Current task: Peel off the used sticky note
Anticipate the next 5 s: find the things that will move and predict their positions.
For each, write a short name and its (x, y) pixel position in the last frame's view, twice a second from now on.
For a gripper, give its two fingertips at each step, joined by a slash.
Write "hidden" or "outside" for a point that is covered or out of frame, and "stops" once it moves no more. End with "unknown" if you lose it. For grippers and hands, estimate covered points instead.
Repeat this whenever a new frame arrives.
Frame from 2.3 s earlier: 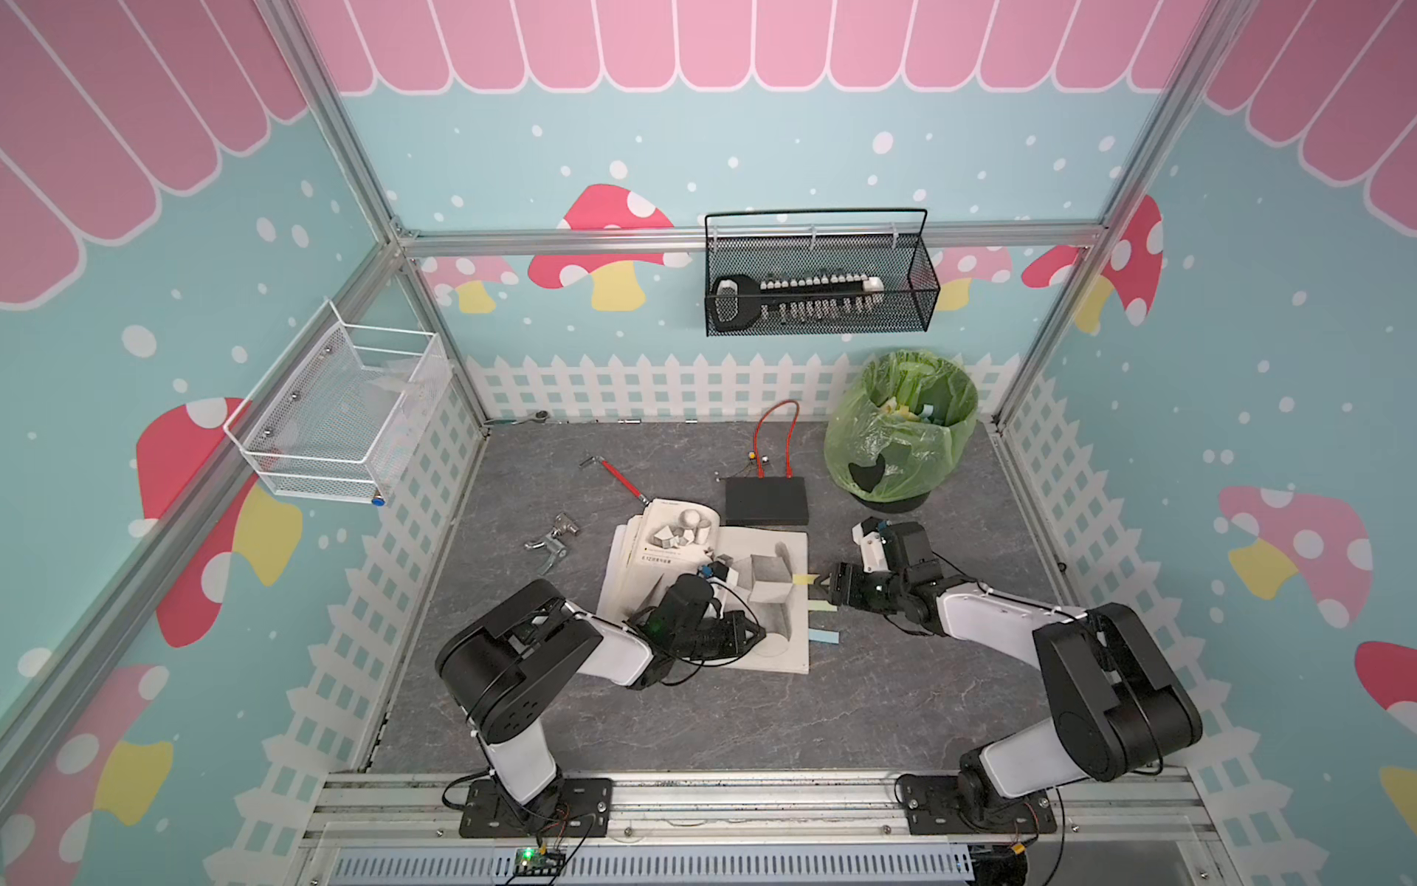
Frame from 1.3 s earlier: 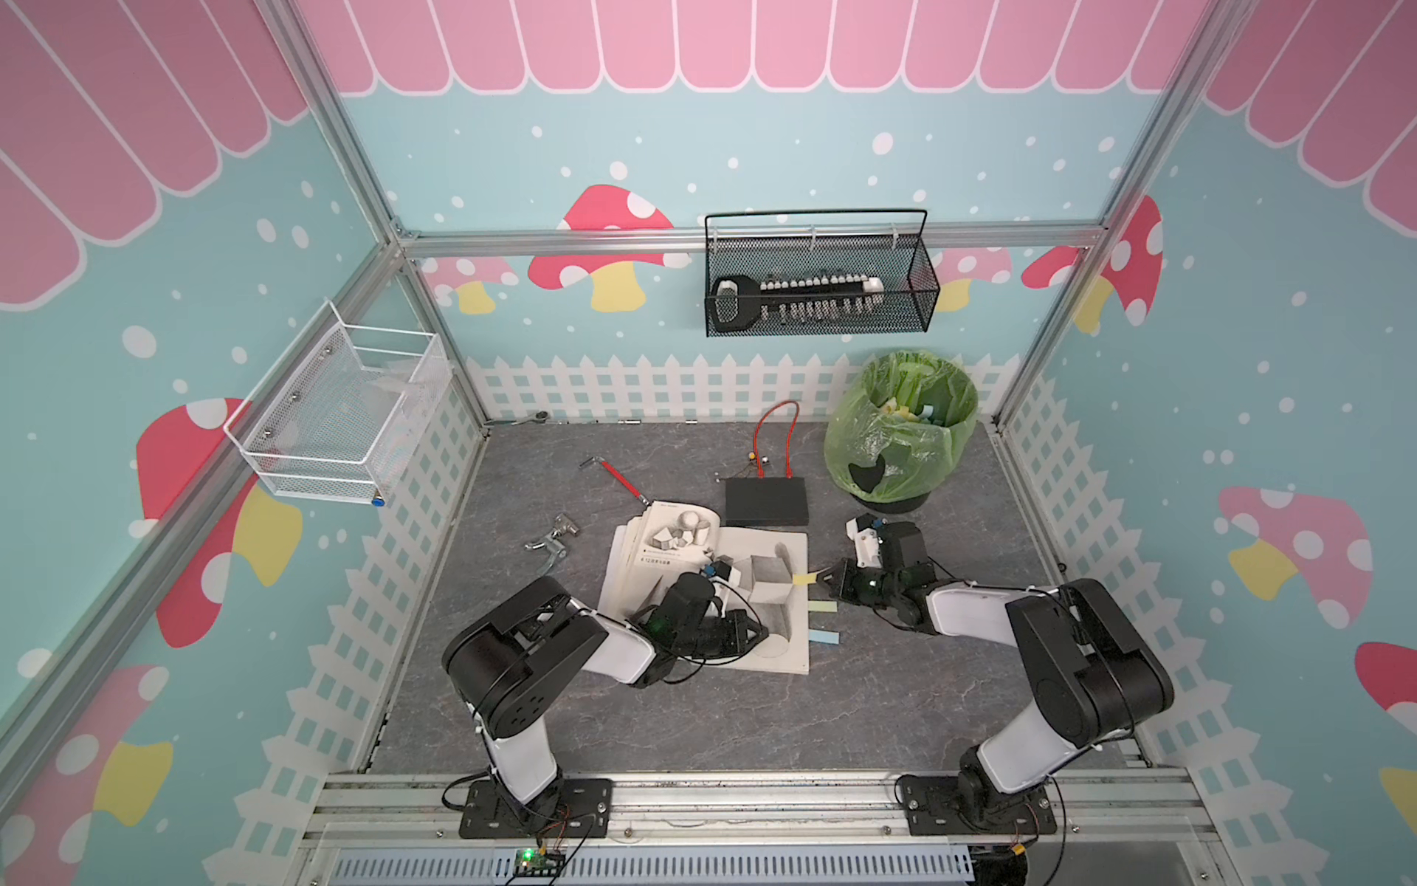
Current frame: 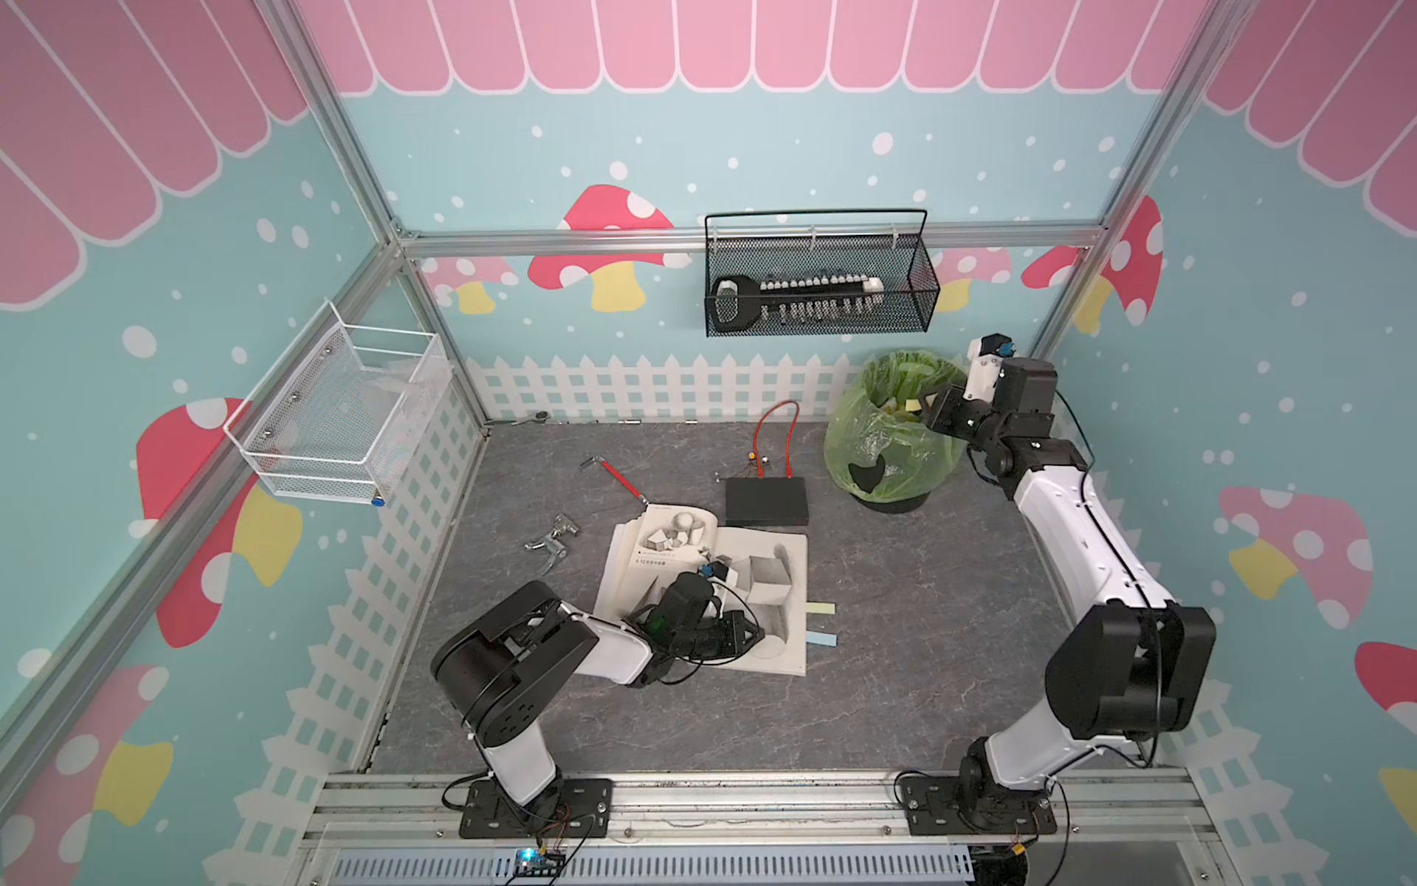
robot's left gripper: (761, 635)/(763, 635) (756, 637)/(758, 636) (755, 636)/(757, 636) (754, 636)/(756, 636) (755, 636)/(756, 636) (755, 635)/(756, 635) (758, 615)/(760, 615) (718, 578)/(720, 578) (688, 588)/(690, 587) stops
robot's right gripper: (921, 393)/(937, 398) (912, 366)/(945, 374) (929, 383)/(967, 388) (950, 376)/(991, 379) (915, 366)/(954, 368) (866, 416)/(904, 415) (796, 587)/(825, 584) (782, 596)/(808, 595) (779, 601)/(804, 601) stops

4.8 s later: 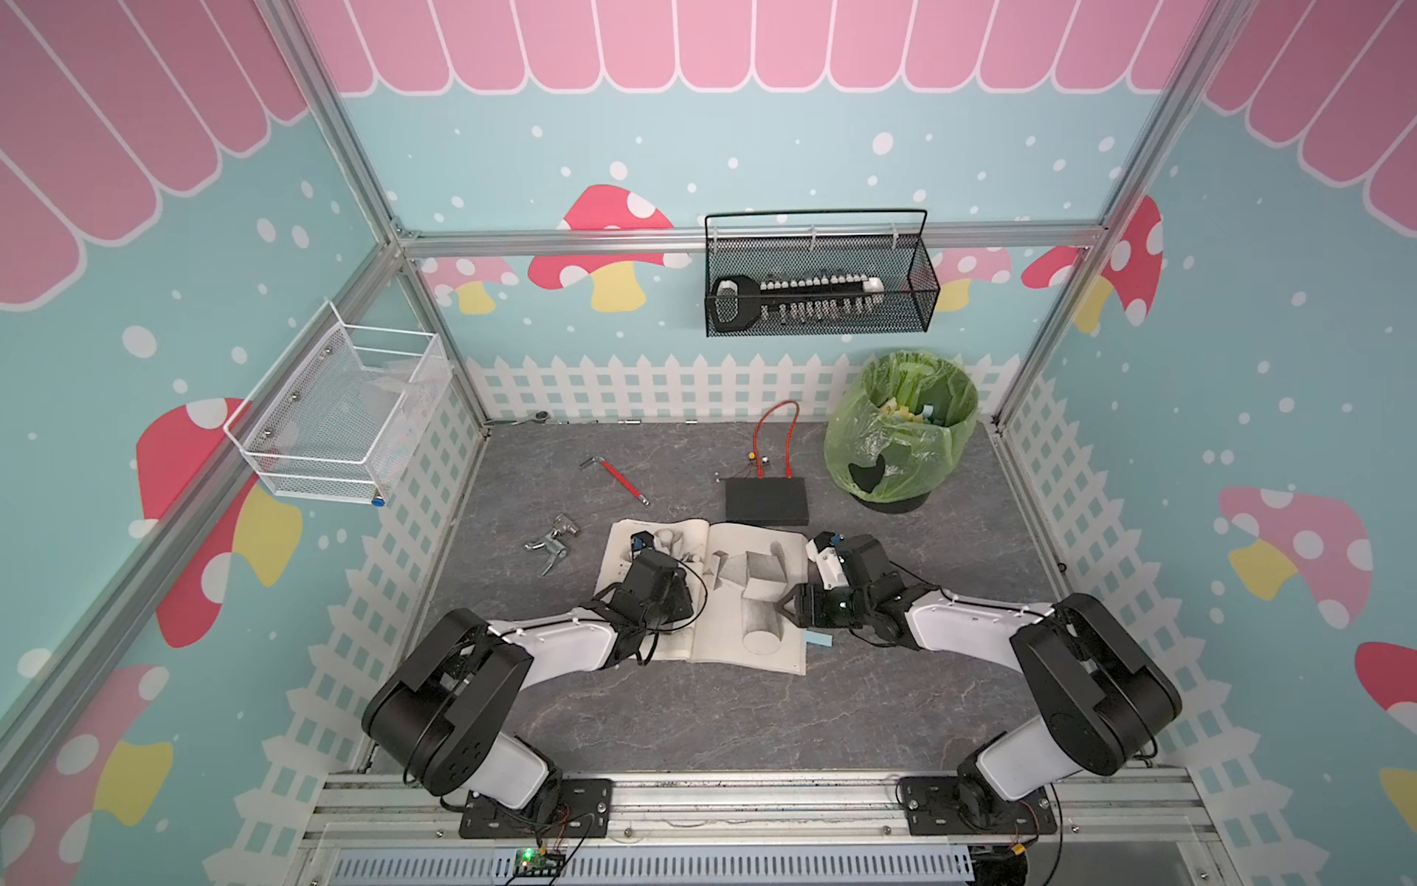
robot's left gripper: (680, 592)/(682, 591) (679, 592)/(681, 591) (679, 593)/(681, 592) (679, 594)/(681, 593) (679, 593)/(681, 593) (658, 545)/(660, 545) (616, 494)/(620, 493) (609, 492)/(612, 491) (651, 500)/(653, 499) (698, 563)/(699, 563) (724, 584)/(725, 584)
robot's right gripper: (778, 607)/(803, 608) (774, 606)/(799, 607) (772, 605)/(798, 605) (764, 601)/(789, 601) (725, 582)/(748, 580) (694, 562)/(716, 559) (653, 566)/(676, 561) (625, 566)/(651, 560) (671, 547)/(707, 537) (743, 585)/(784, 584) (741, 584)/(781, 590)

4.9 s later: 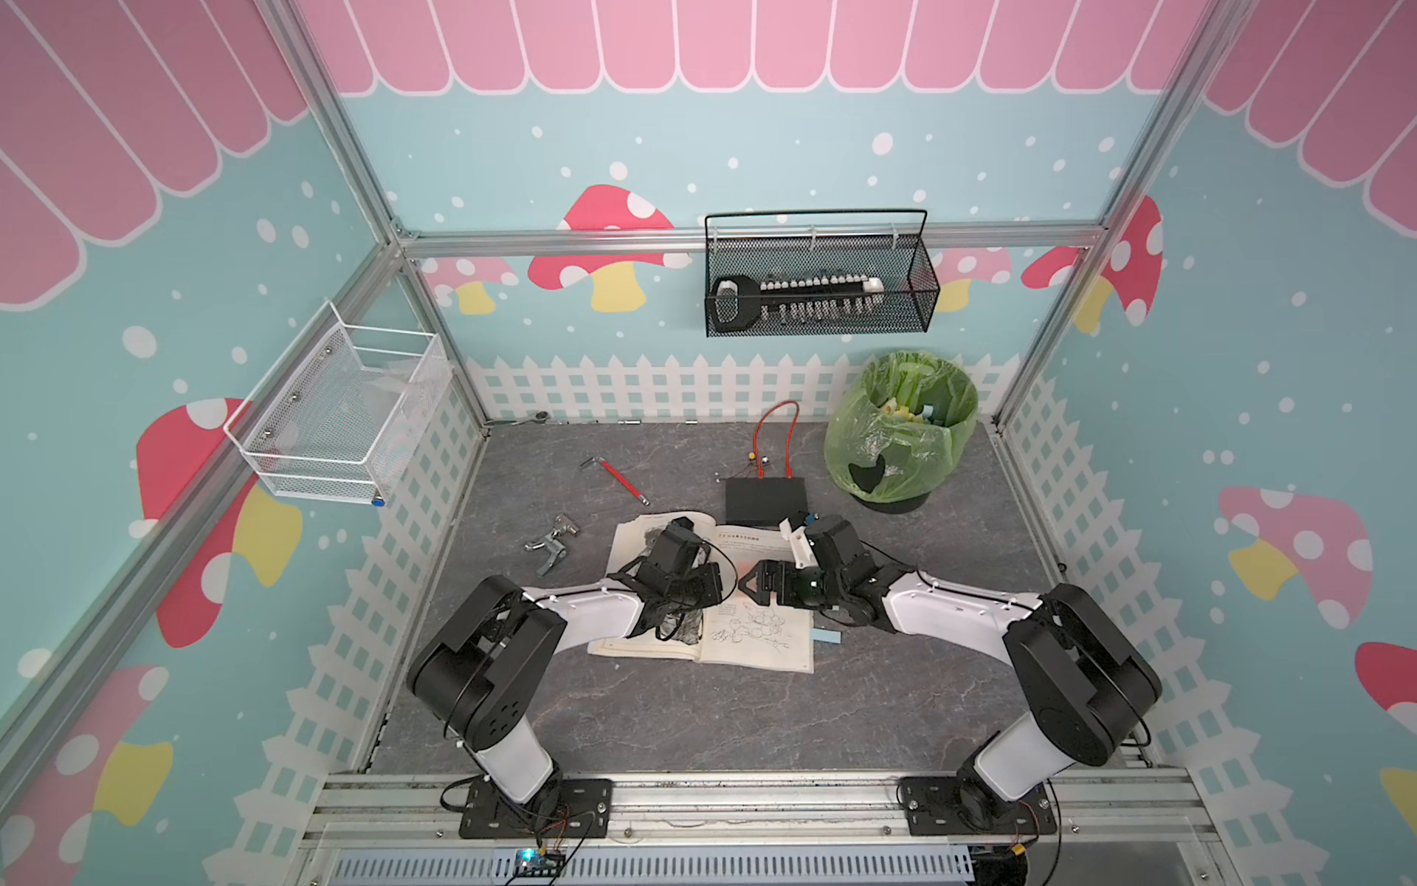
pink sticky note: (757, 580) (759, 580) (759, 580) (759, 580) (760, 580) (769, 566) (824, 483) (947, 374) (905, 402) stops
robot's right gripper: (740, 584)/(781, 589) (751, 595)/(790, 607) (746, 581)/(779, 601) (765, 585)/(784, 600) (762, 579)/(777, 592) (769, 587)/(770, 588) (823, 499)/(824, 500) (951, 381)/(952, 382) (909, 370)/(935, 381) (885, 411)/(913, 417) (820, 567)/(843, 569)

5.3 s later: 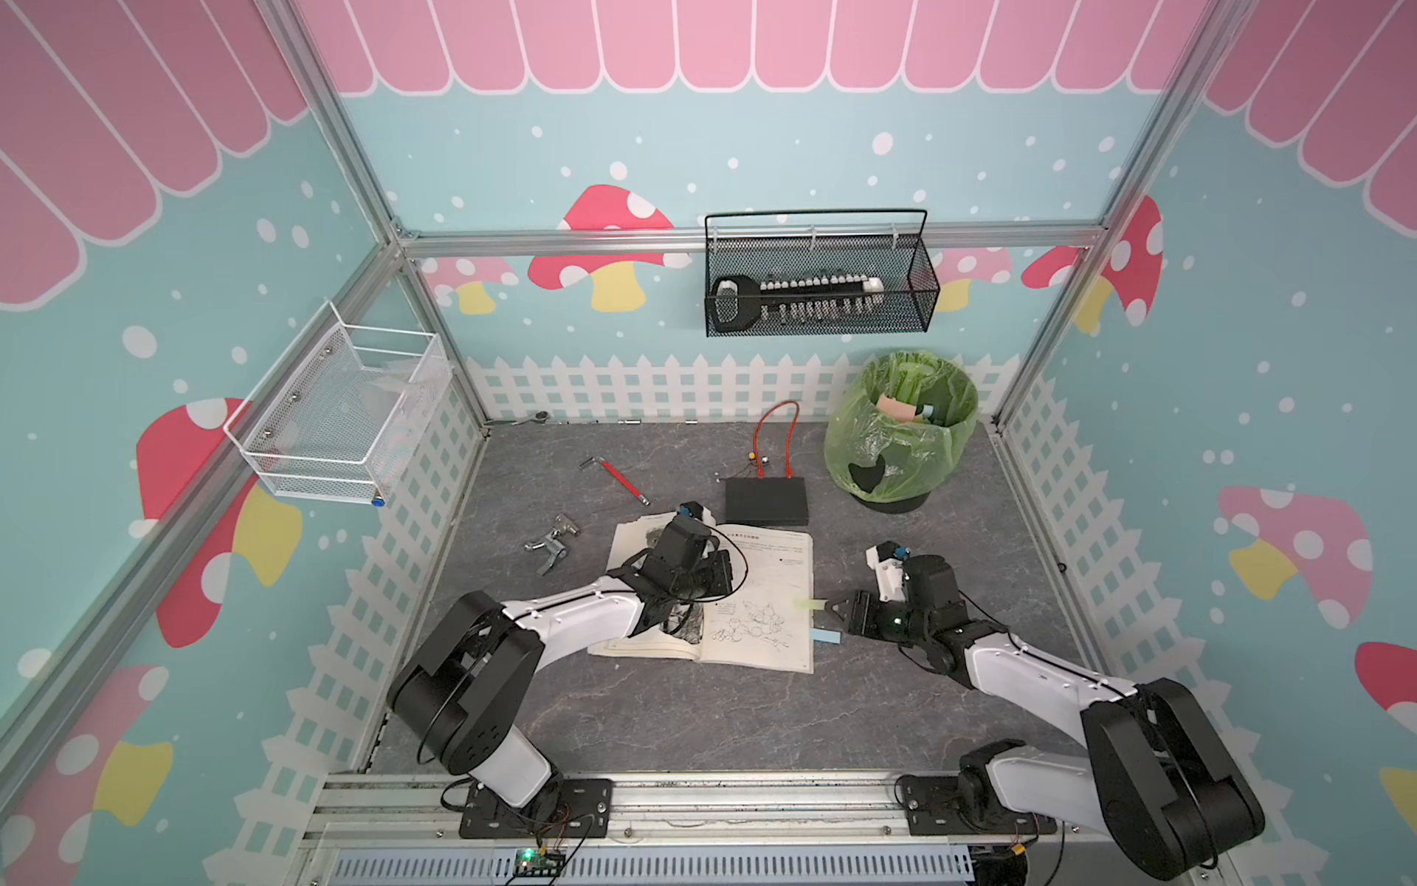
green sticky tab: (821, 605) (821, 605) (821, 605) (819, 596) (815, 579) (852, 508) (909, 410) (912, 405) hidden hidden hidden
robot's left gripper: (731, 568)/(731, 568) (782, 564)/(783, 564) (786, 576)/(786, 576) (786, 576)/(787, 576) (788, 577)/(789, 577) (788, 576)/(788, 576) (783, 523)/(783, 523) (760, 525)/(760, 525) (750, 526)/(751, 526) stops
robot's right gripper: (826, 605)/(848, 611) (820, 607)/(839, 613) (818, 602)/(829, 606) (823, 599)/(825, 600) (817, 590)/(818, 590) (843, 517)/(844, 517) (926, 390)/(928, 390) (912, 370)/(933, 373) (895, 378)/(945, 385) (916, 381)/(972, 385) (935, 385)/(995, 387)

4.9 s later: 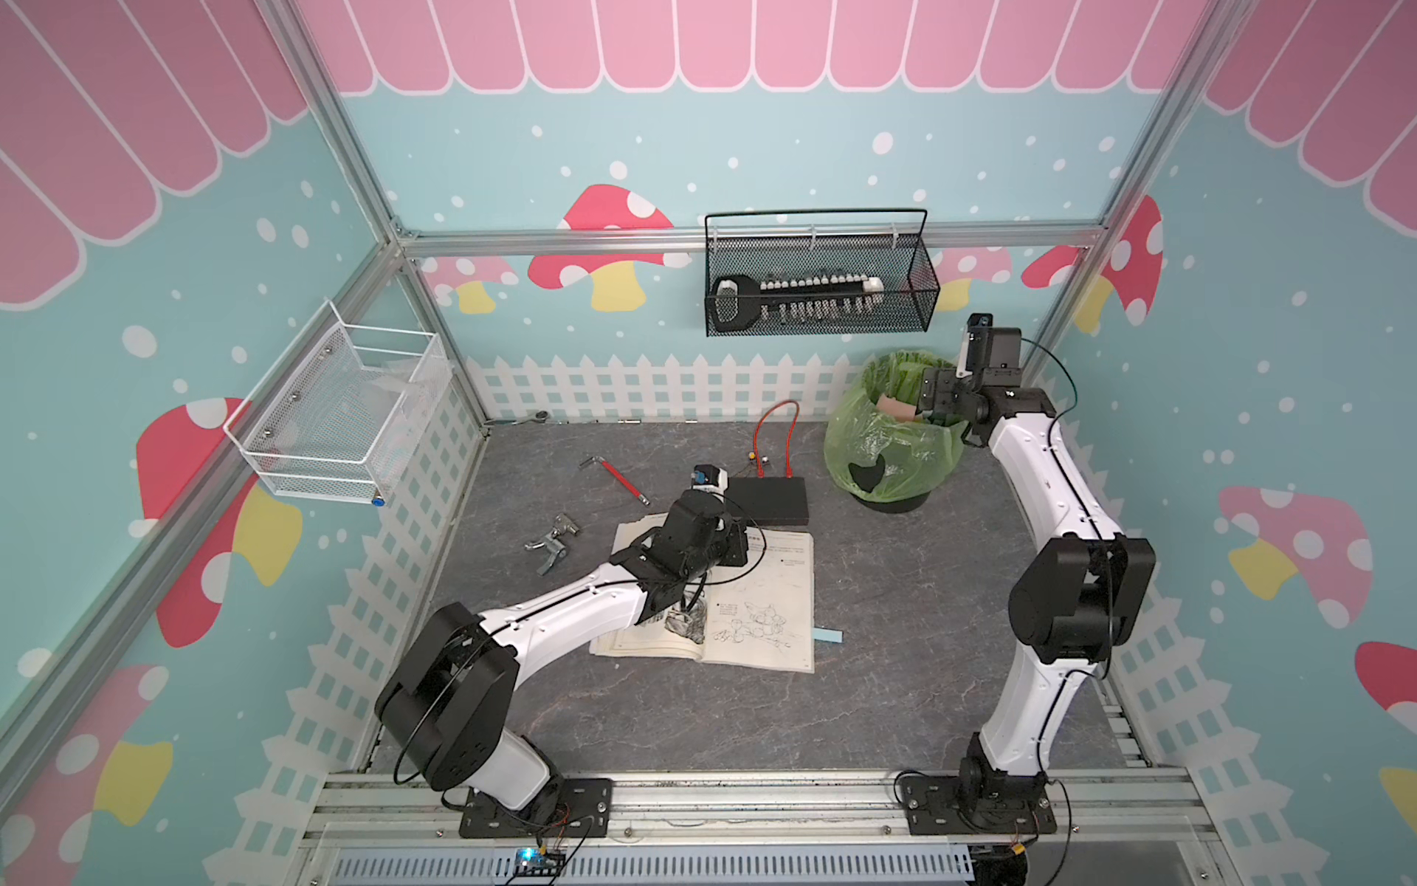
robot's left gripper: (743, 526)/(743, 526) (740, 527)/(741, 527) (740, 527)/(740, 527) (738, 530)/(738, 530) (736, 530)/(736, 530) (731, 527)/(731, 527) (731, 526)/(732, 526) (732, 527)/(733, 527) (732, 527)/(732, 527) (727, 530)/(728, 530) (695, 577)/(695, 577)
robot's right gripper: (932, 384)/(991, 387) (929, 385)/(988, 386) (935, 388)/(996, 385) (884, 376)/(937, 377) (970, 375)/(973, 375) (1004, 389)/(1006, 389) (961, 391)/(963, 391) (961, 384)/(963, 384) (928, 386)/(930, 386) (902, 386)/(915, 386) (812, 538)/(845, 531)

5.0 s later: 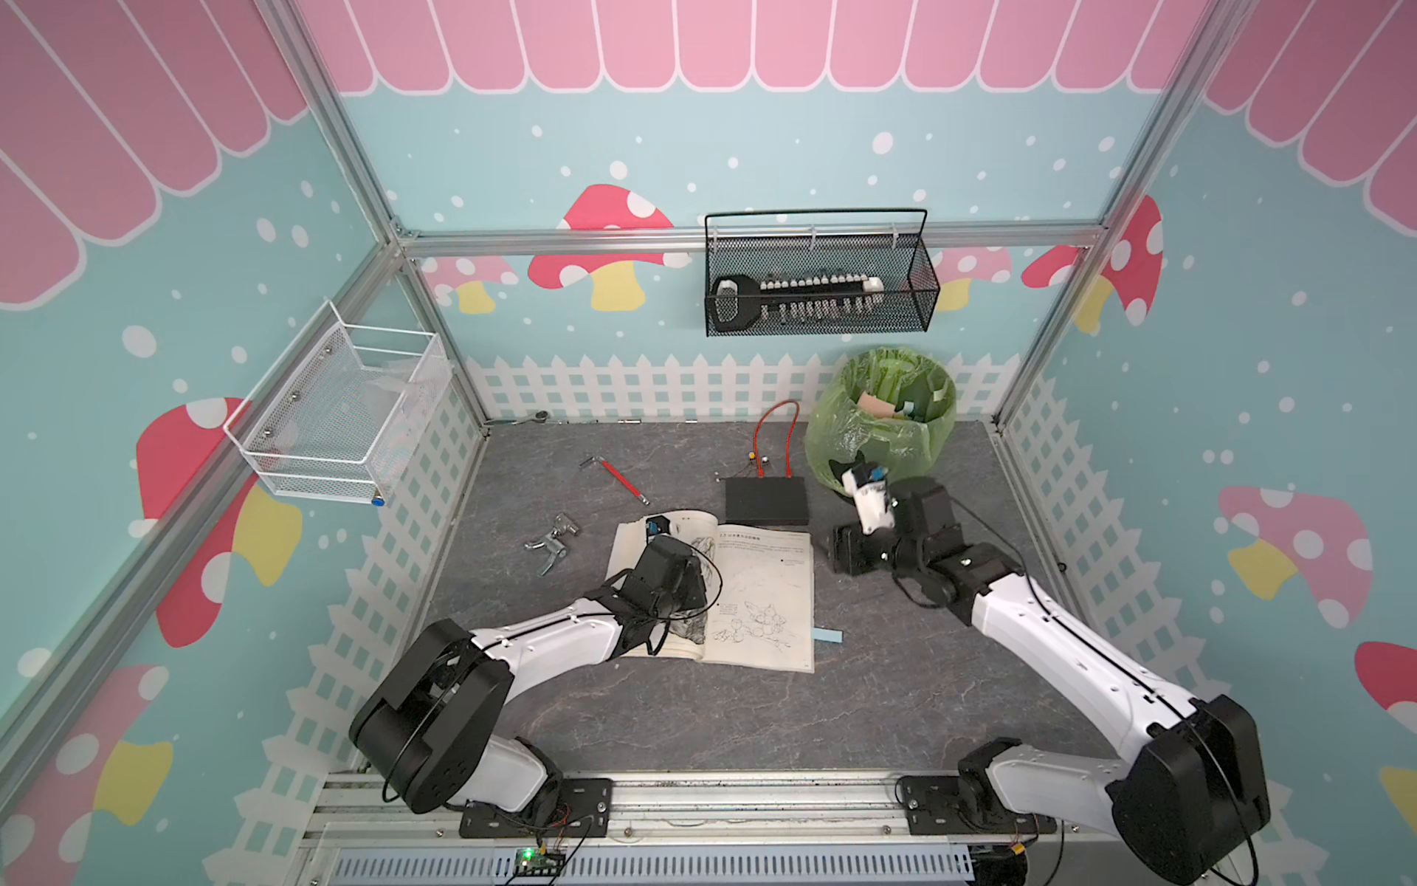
robot's left gripper: (695, 577)/(695, 577) (685, 583)/(686, 583) (684, 586)/(685, 586) (684, 587)/(685, 587) (685, 588)/(685, 587) (685, 588)/(685, 588) (685, 588)/(685, 588) (685, 588)/(685, 588) (685, 588)/(685, 588) (685, 587)/(685, 586) (685, 502)/(685, 502)
robot's right gripper: (812, 538)/(846, 530) (786, 627)/(814, 624) (777, 632)/(804, 628) (780, 634)/(809, 631) (775, 630)/(804, 627) (766, 631)/(794, 628) (772, 629)/(802, 626) (775, 631)/(806, 627) (766, 631)/(797, 627) (740, 624)/(769, 620) (689, 601)/(714, 592)

